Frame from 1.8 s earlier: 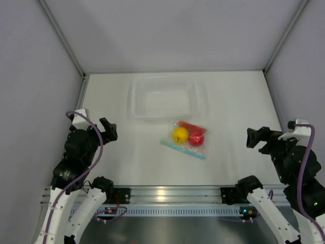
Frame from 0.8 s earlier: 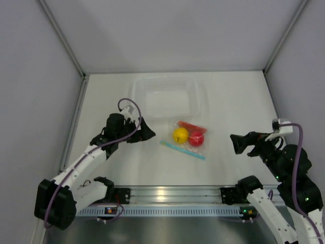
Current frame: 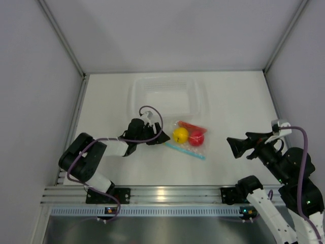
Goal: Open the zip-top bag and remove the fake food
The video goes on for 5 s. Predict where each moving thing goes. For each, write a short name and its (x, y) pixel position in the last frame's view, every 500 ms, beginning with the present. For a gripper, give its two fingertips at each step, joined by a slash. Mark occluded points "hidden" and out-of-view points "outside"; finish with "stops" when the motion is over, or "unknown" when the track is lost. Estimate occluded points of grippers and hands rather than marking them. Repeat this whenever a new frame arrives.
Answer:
clear zip-top bag with blue seal: (185, 140) (188, 139) (182, 134) (169, 134) (159, 138) (160, 138) (161, 139) (171, 154) (174, 163) (175, 165) (176, 165)
yellow toy fruit: (180, 135) (182, 134) (176, 129) (164, 130) (156, 134) (156, 133) (157, 134) (165, 151) (168, 159) (168, 162) (169, 163)
red toy apple: (196, 138) (197, 138) (190, 134) (176, 136) (165, 143) (166, 143) (167, 144) (180, 157) (184, 166) (185, 168) (186, 168)
toy watermelon slice: (192, 127) (192, 127) (181, 126) (164, 132) (153, 141) (154, 140) (155, 141) (161, 157) (163, 166) (163, 169) (164, 169)
robot's left gripper: (161, 139)/(169, 138) (168, 139)/(169, 138) (165, 132)/(165, 132) (155, 126)/(155, 126) (150, 128)/(150, 128) (151, 128)/(151, 128) (150, 127)/(151, 124) (145, 115)/(156, 116) (161, 132)/(162, 152) (170, 150)/(169, 157) (169, 151)/(169, 154)
robot's right gripper: (228, 137)/(246, 132) (230, 137)/(248, 131) (222, 138)/(238, 131) (194, 140)/(202, 131) (168, 155)/(174, 142) (163, 142)/(165, 139) (166, 139)/(166, 138) (177, 149)/(177, 149) (183, 159)/(183, 159) stops

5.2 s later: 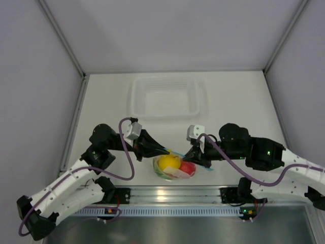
clear zip-top bag with blue seal: (176, 165) (175, 159) (176, 163) (178, 161) (178, 153) (176, 141) (176, 145) (180, 162) (179, 151) (176, 152) (178, 165)
yellow toy fruit: (169, 163) (170, 158) (171, 161) (172, 160) (171, 151) (168, 139) (168, 143) (172, 160) (173, 148) (172, 148) (174, 162)
red toy apple: (186, 168) (185, 161) (186, 166) (189, 163) (188, 158) (185, 150) (184, 152) (188, 168) (187, 151) (185, 154) (188, 170)
toy watermelon slice: (165, 169) (165, 163) (165, 167) (167, 165) (167, 160) (167, 150) (166, 153) (168, 171) (173, 153) (171, 154) (169, 170)
robot's left gripper: (169, 152)/(169, 152) (173, 150)/(173, 150) (174, 151)/(174, 151) (174, 150)/(174, 150) (172, 137)/(172, 137) (161, 117)/(161, 117) (168, 126)/(168, 126) (173, 144)/(173, 144) (175, 151)/(175, 151) (176, 147)/(176, 147) (180, 150)/(180, 150)
robot's right gripper: (183, 159)/(183, 159) (180, 156)/(182, 147) (169, 150)/(170, 148) (172, 148)/(172, 148) (183, 148)/(183, 147) (203, 149)/(203, 148) (202, 156)/(204, 150) (200, 153)/(203, 145) (193, 160)/(196, 153) (190, 163)/(192, 156) (194, 152)/(199, 148)

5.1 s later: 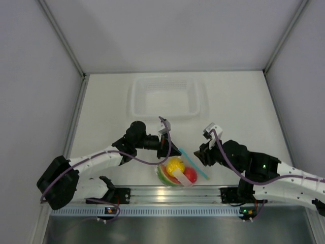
clear zip-top bag with blue seal: (179, 169) (180, 172) (179, 173) (179, 173) (179, 173) (179, 172) (179, 170) (180, 168) (182, 165) (185, 156) (186, 149)
yellow toy fruit: (175, 167) (175, 169) (175, 171) (175, 171) (175, 170) (174, 169) (174, 166) (175, 165) (177, 160) (182, 149) (184, 142)
red toy apple: (189, 175) (189, 180) (188, 180) (188, 180) (188, 179) (188, 178) (187, 176) (188, 175) (188, 173) (187, 165) (186, 157)
toy watermelon slice: (168, 176) (167, 176) (167, 176) (167, 176) (167, 176) (167, 175) (167, 173) (168, 171) (172, 166) (180, 156) hidden
robot's left gripper: (181, 153)/(181, 153) (181, 158)/(181, 158) (181, 160)/(181, 160) (181, 160)/(181, 160) (182, 160)/(182, 160) (181, 160)/(181, 160) (181, 158)/(181, 158) (182, 156)/(182, 156) (181, 150)/(182, 151) (170, 124)/(182, 131) (159, 126)/(173, 125)
robot's right gripper: (194, 152)/(199, 147) (188, 160)/(191, 155) (184, 163)/(187, 159) (188, 161)/(191, 157) (186, 162)/(189, 158) (186, 163)/(189, 159) (185, 169)/(187, 167) (188, 165)/(188, 164) (188, 163)/(188, 163) (186, 148)/(186, 148) (186, 140)/(186, 140)

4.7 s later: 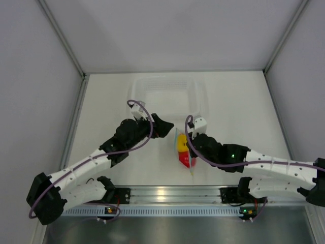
robot's left gripper: (160, 124)/(173, 124) (166, 135)/(180, 136) (169, 139)/(169, 139) (166, 136)/(166, 136) (167, 139)/(169, 140) (176, 138)/(184, 140) (186, 140)/(188, 140) (185, 144)/(188, 144) (186, 143)/(190, 144) (188, 142)/(191, 143) (189, 142)/(189, 142)
robot's right gripper: (187, 143)/(187, 143) (186, 138)/(186, 138) (190, 139)/(190, 139) (201, 140)/(201, 140) (199, 143)/(199, 143) (196, 141)/(196, 141) stops

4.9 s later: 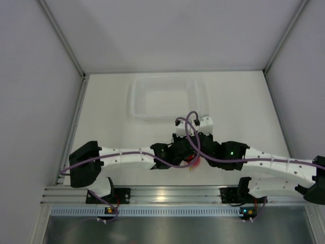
clear zip-top bag with blue seal: (192, 150) (193, 150) (190, 146) (189, 145) (189, 145) (191, 142) (195, 142) (198, 143) (201, 145) stops
yellow toy fruit: hidden (190, 141) hidden (185, 141) (182, 137) (173, 123) (163, 110) (155, 101) (152, 104) stops
red toy apple: (192, 159) (193, 159) (193, 156) (193, 153) (192, 154) (195, 153) (199, 152) (203, 152) (206, 153) stops
toy watermelon slice: hidden hidden hidden hidden (189, 146) (190, 142) (193, 140) (196, 139) (199, 141) stops
robot's left gripper: (189, 142)/(189, 142) (187, 141)/(187, 141) (186, 142)/(186, 142) (182, 142)/(182, 142) (182, 139)/(182, 139) (175, 130)/(175, 130) (158, 110)/(159, 110) (155, 98)/(155, 98) (150, 101)/(157, 99) (149, 98)/(164, 95) (154, 104)/(170, 103)
robot's right gripper: (195, 143)/(195, 143) (196, 142)/(196, 142) (195, 138)/(195, 138) (197, 139)/(197, 139) (193, 141)/(193, 141) (198, 137)/(198, 137) (201, 136)/(201, 136) (205, 137)/(205, 137) (209, 138)/(209, 138) (209, 138)/(209, 138) (206, 138)/(206, 138)

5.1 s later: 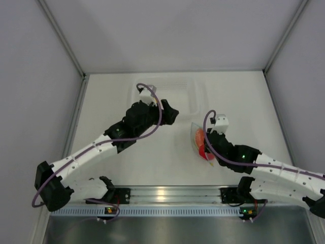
clear zip-top bag with blue seal: (203, 143) (202, 141) (205, 143) (204, 143) (201, 144) (199, 143) (202, 145) (206, 145) (206, 146) (194, 151) (196, 149)
red toy apple: (207, 152) (204, 150) (207, 151) (204, 151) (199, 149) (198, 151) (202, 153) (206, 154) (207, 155) (192, 158) (196, 157)
toy watermelon slice: (200, 139) (201, 137) (204, 137) (205, 139) (205, 140) (202, 141) (203, 139) (207, 137) (208, 138) (195, 144) (195, 146)
robot's left gripper: (163, 110)/(177, 111) (193, 134)/(197, 135) (201, 137)/(202, 138) (195, 138)/(195, 138) (182, 132)/(182, 132) (191, 142)/(193, 142) (192, 150)/(202, 154) (193, 150)/(207, 155) (191, 150)/(204, 154) (174, 142)/(187, 146) (185, 151)/(198, 157)
robot's right gripper: (205, 138)/(205, 138) (206, 135)/(206, 135) (208, 134)/(208, 134) (216, 140)/(216, 140) (206, 145)/(206, 145) (203, 143)/(203, 143) (204, 142)/(204, 142) (208, 143)/(208, 143) (207, 147)/(207, 147) (188, 144)/(188, 144) (198, 143)/(198, 143)

